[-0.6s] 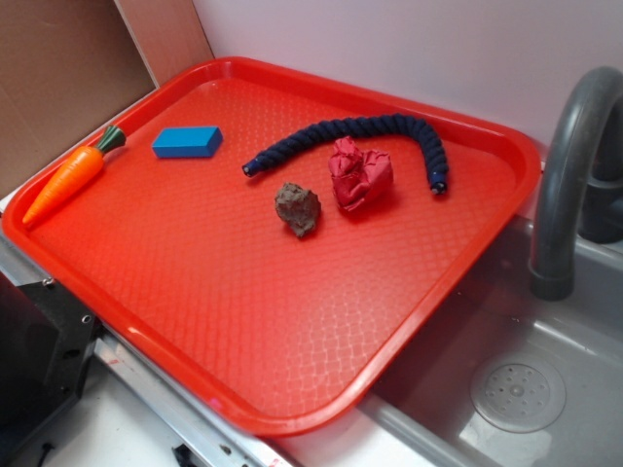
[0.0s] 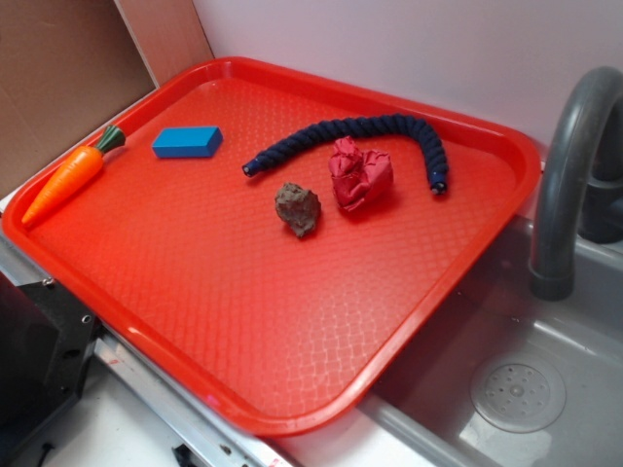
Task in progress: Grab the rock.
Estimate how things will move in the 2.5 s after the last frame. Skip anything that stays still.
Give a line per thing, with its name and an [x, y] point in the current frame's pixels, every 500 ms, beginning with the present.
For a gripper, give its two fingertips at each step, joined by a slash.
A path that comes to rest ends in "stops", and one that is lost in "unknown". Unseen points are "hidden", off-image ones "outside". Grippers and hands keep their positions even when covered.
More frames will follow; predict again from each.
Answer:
robot's right gripper: outside [85, 22]/[85, 74] [244, 79]/[221, 134] [306, 140]/[285, 194] [319, 177]/[300, 229] [323, 197]/[305, 236]

